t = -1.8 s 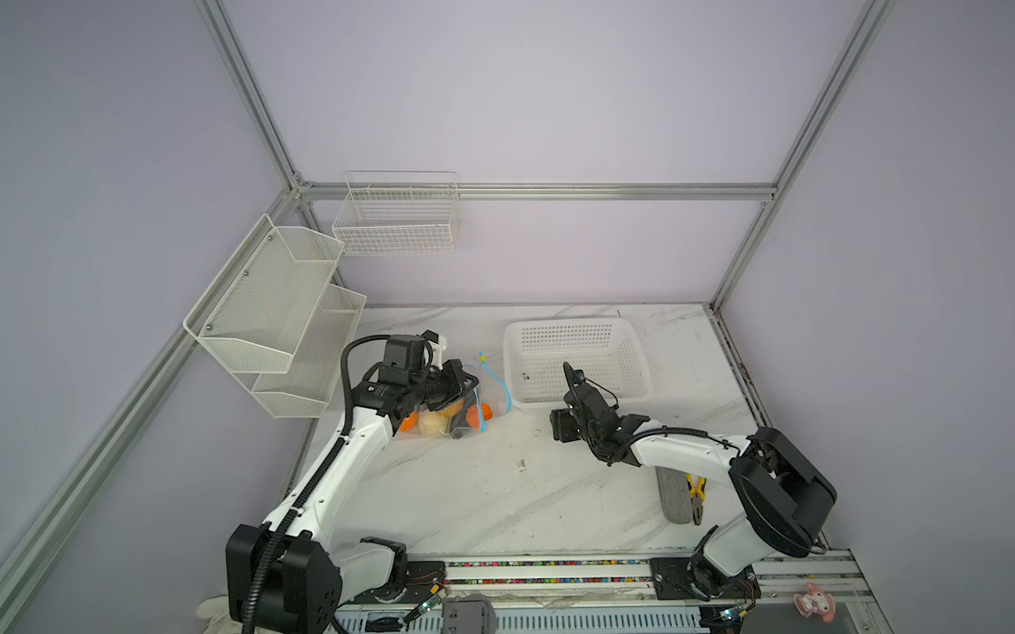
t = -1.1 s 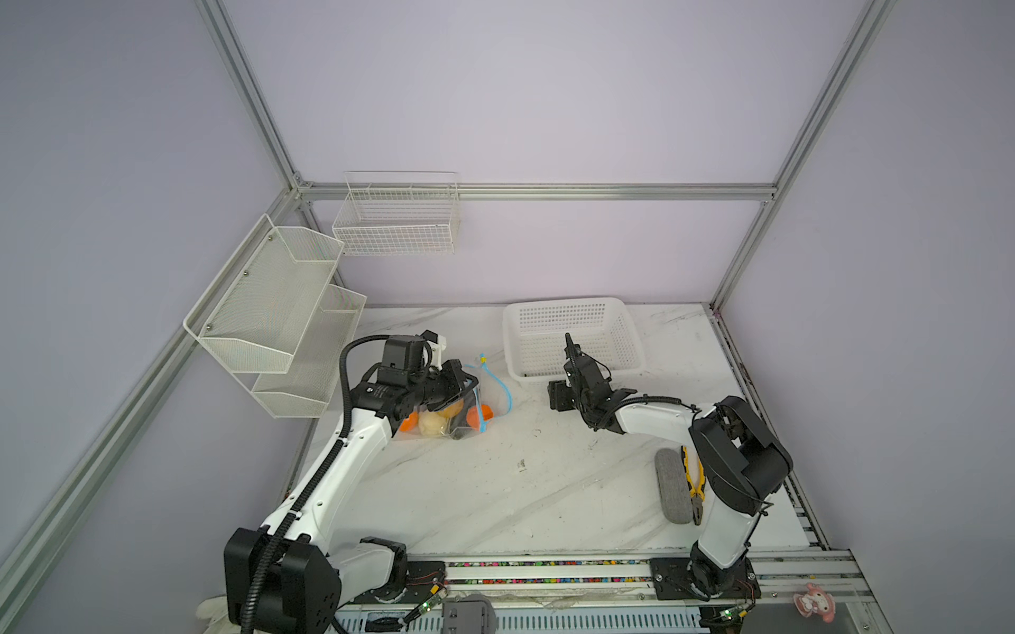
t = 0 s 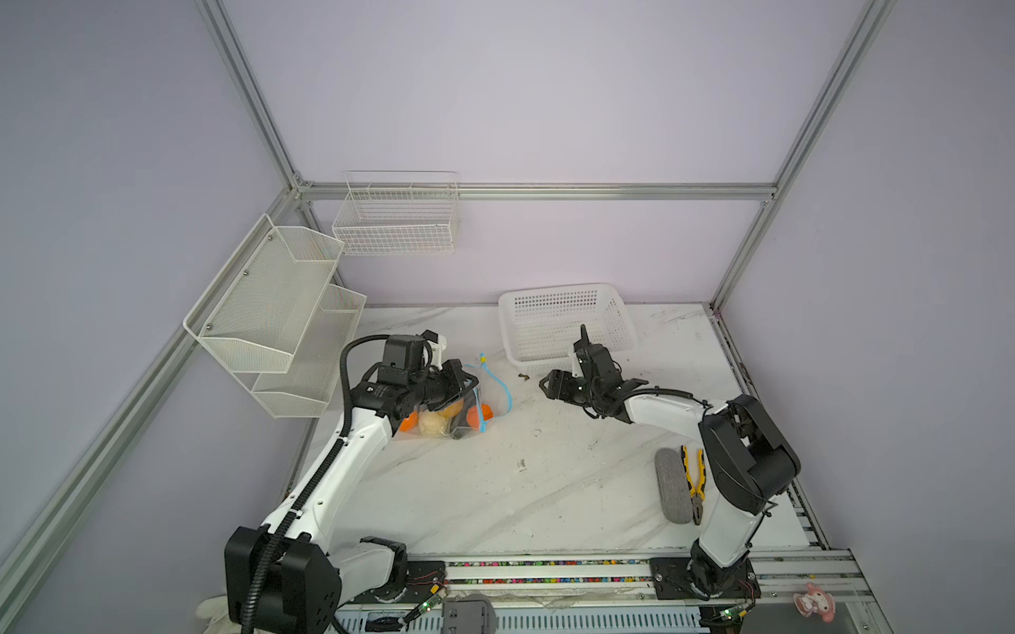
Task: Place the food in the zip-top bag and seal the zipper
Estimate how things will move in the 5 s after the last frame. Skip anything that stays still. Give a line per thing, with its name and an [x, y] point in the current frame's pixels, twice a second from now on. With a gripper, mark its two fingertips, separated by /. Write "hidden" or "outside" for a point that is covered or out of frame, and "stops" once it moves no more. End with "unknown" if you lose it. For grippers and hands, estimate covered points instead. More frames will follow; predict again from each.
clear zip-top bag of food: [455, 403] [455, 403] [455, 403] [454, 402] [454, 398] [454, 393] [467, 382] [488, 369] [486, 372] [478, 380] [477, 382]
robot's left gripper: [477, 381]/[478, 381] [477, 382]/[478, 381] [478, 382]/[479, 382] [478, 383]/[479, 382] [478, 382]/[479, 382] [472, 373]/[473, 372] [469, 356]/[470, 355] [467, 348]/[468, 347] [473, 356]/[474, 355] stops
robot's right gripper: [540, 384]/[561, 390] [514, 398]/[526, 409] [505, 406]/[510, 411] [503, 406]/[503, 407] [495, 393]/[495, 394] [491, 372]/[491, 373] [484, 349]/[484, 349] [480, 322]/[481, 322] [483, 336]/[483, 337] [477, 334]/[487, 336] [513, 360]/[528, 348]

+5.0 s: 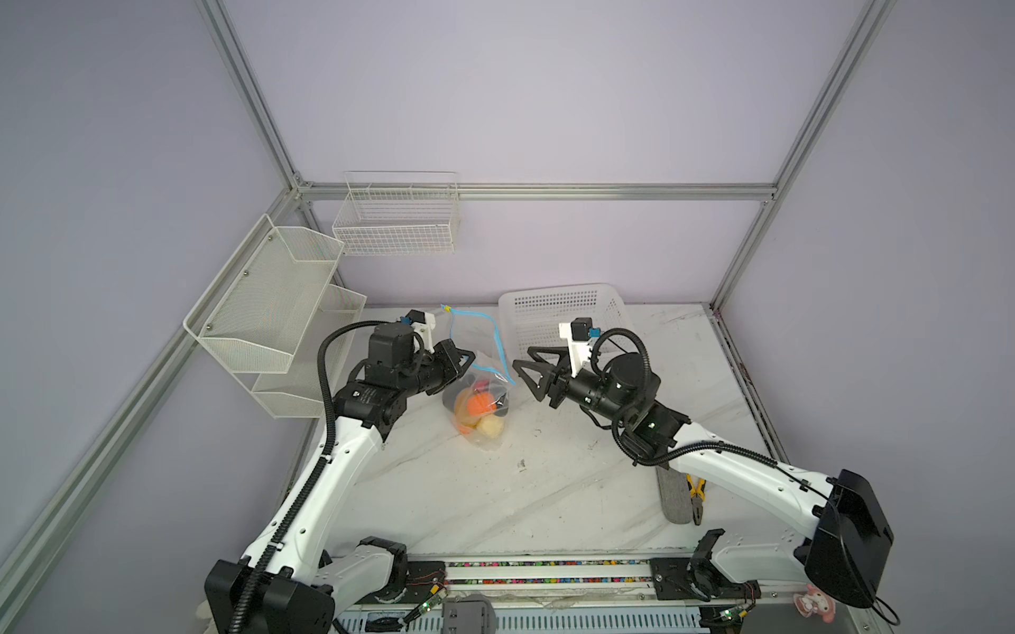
clear zip-top bag of food: [477, 382] [477, 382] [478, 382] [479, 381] [502, 396] [515, 396] [524, 395] stops
robot's left gripper: [473, 356]/[475, 355] [474, 357]/[475, 356] [473, 357]/[474, 357] [470, 359]/[476, 354] [447, 350]/[479, 341] [451, 336]/[480, 345] [446, 361]/[473, 380] [444, 358]/[465, 378] [449, 343]/[463, 361] [464, 344]/[470, 358] [469, 353]/[470, 356]
robot's right gripper: [514, 364]/[528, 352] [510, 391]/[520, 376] [503, 388]/[508, 381] [504, 382]/[504, 381] [514, 367]/[514, 366] [546, 353]/[546, 352] [561, 350]/[561, 349] stops

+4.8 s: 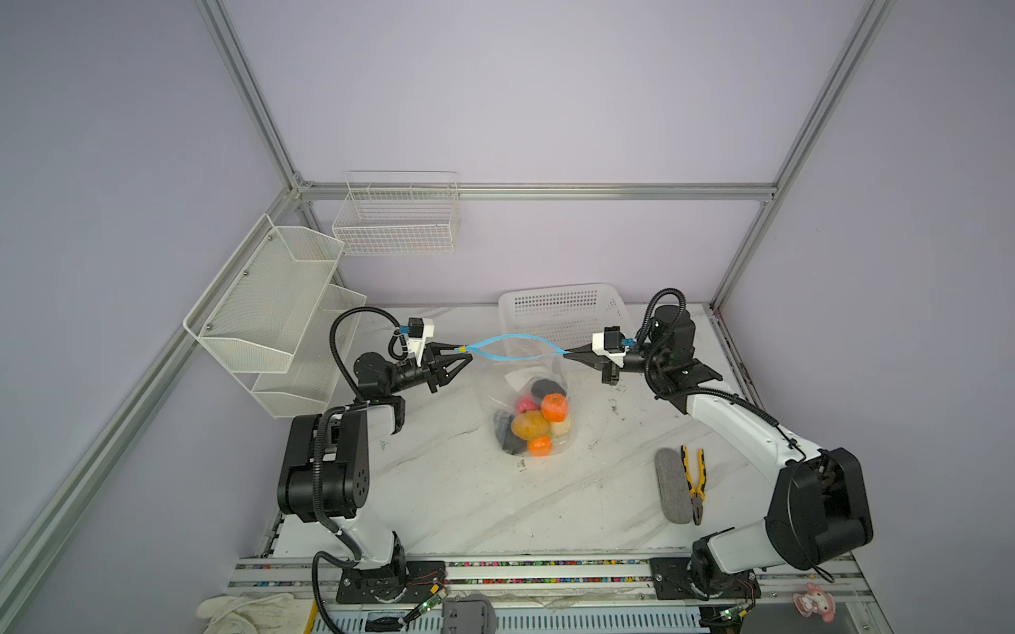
robot's left gripper: [468, 350]/[471, 358] [470, 354]/[470, 356] [469, 352]/[469, 353] [462, 351]/[462, 352] [464, 358]/[464, 359] [473, 362]/[474, 363] stops
robot's right gripper: [565, 355]/[565, 354] [567, 353]/[567, 353] [568, 351]/[568, 350] [577, 336]/[577, 335] [587, 339]/[587, 339] [580, 351]/[584, 328] [514, 376]/[509, 346] [492, 377]/[488, 356] [486, 371]/[485, 366] [486, 368]/[485, 364] [493, 362]/[492, 358]

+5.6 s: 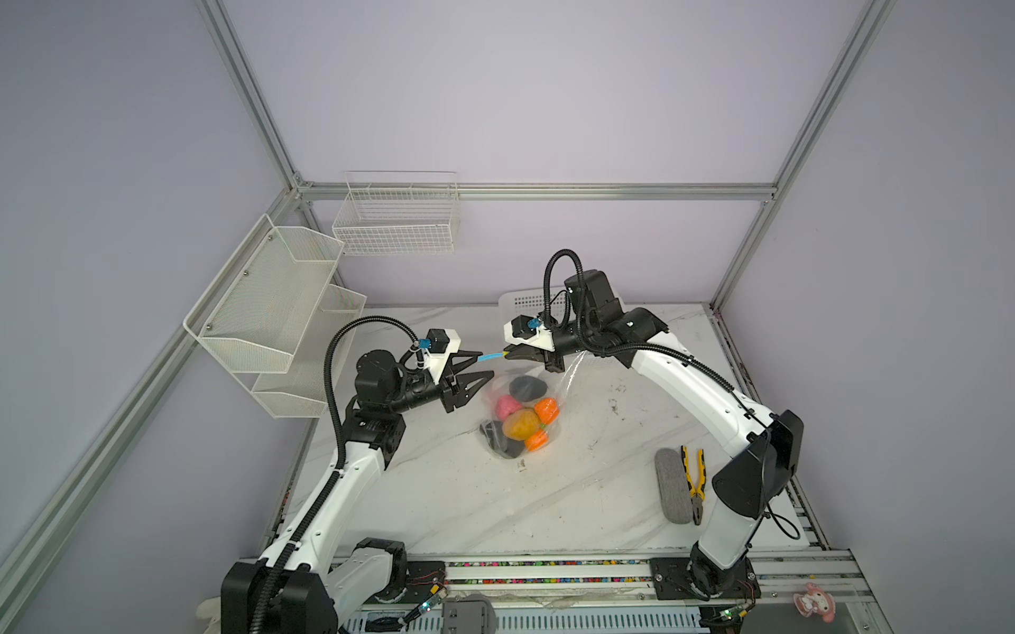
robot's left gripper: [482, 355]/[493, 373] [495, 353]/[498, 359] [493, 359]/[494, 360] [479, 358]/[480, 360] [464, 350]/[465, 351] [454, 345]/[456, 346] [451, 341]/[452, 342] [451, 340]/[453, 341] [473, 345]/[474, 346] [474, 345]/[475, 346] [463, 329]/[485, 351]
robot's right gripper: [506, 357]/[506, 353] [506, 358]/[505, 354] [506, 360]/[505, 356] [508, 357]/[508, 353] [514, 351]/[514, 348] [541, 344]/[541, 340] [555, 339]/[556, 336] [559, 339]/[560, 335] [519, 355]/[522, 328] [510, 349]/[511, 345] [516, 351]/[516, 350]

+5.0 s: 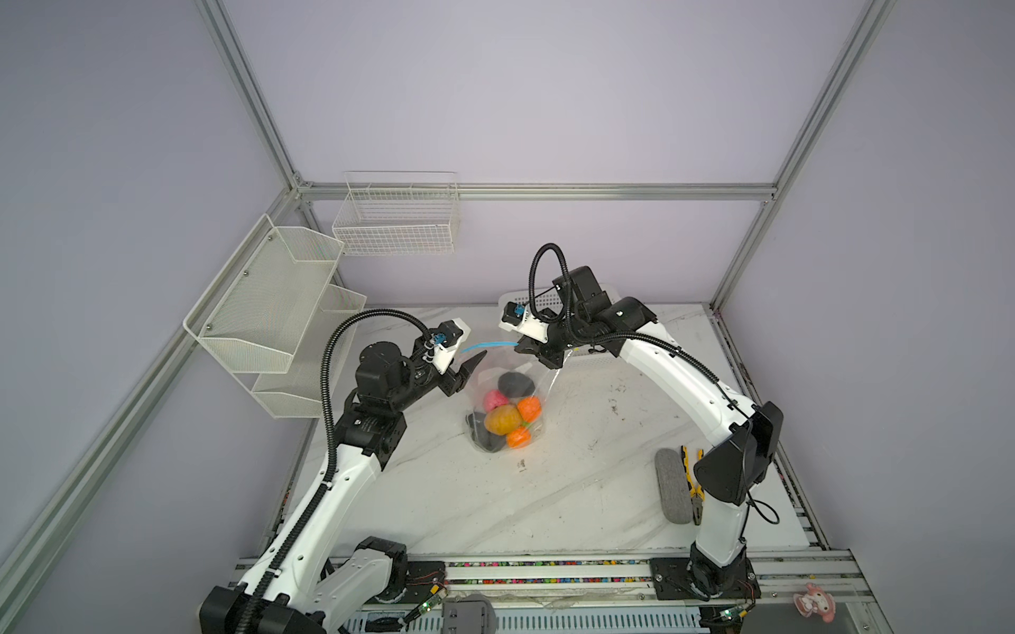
clear zip-top bag of food: [512, 390] [512, 404] [511, 406] [504, 412] [490, 422] [485, 432] [492, 441] [505, 450] [523, 455] [535, 454] [539, 451]
robot's left gripper: [463, 329]/[485, 351] [429, 319]/[473, 343] [408, 339]/[452, 347] [415, 349]/[457, 351] [395, 351]/[440, 347] [369, 354]/[416, 344] [368, 358]/[415, 346] [373, 361]/[419, 350] [377, 366]/[422, 355] [380, 372]/[424, 362] [383, 380]/[427, 371]
robot's right gripper: [516, 351]/[516, 350] [512, 375]/[513, 375] [506, 386]/[507, 386] [511, 375]/[512, 376] [494, 386]/[495, 387] [444, 391]/[445, 392] [511, 409]/[511, 409] [563, 427]/[563, 428] [585, 447]/[585, 448] [588, 444]/[589, 444] [585, 415]/[599, 419]

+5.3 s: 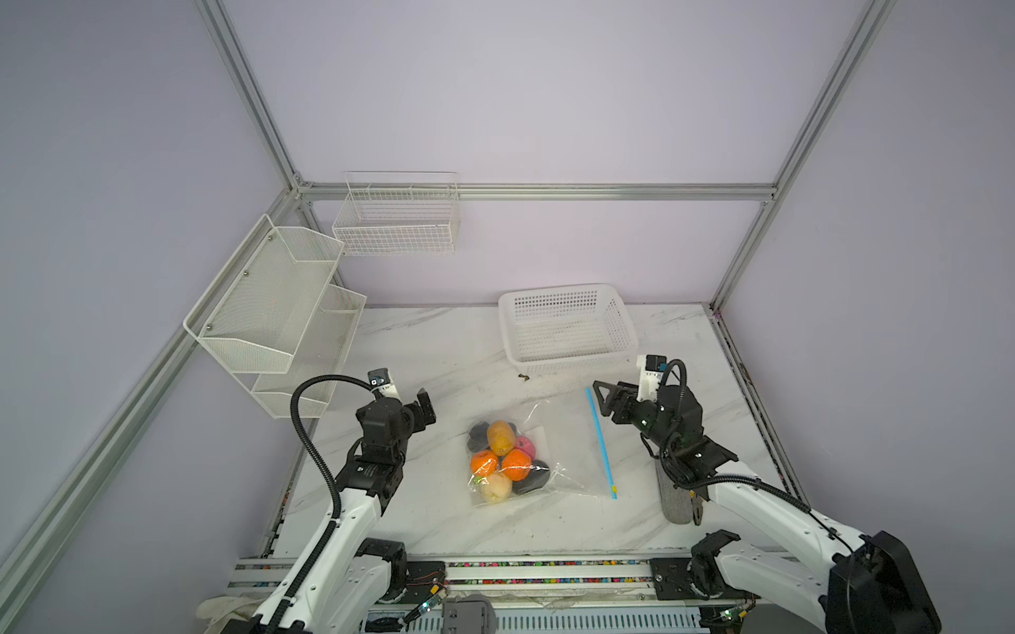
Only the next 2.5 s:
robot's right gripper: [597, 383]/[620, 384] [619, 371]/[654, 367] [640, 370]/[674, 370] [645, 367]/[678, 369] stops

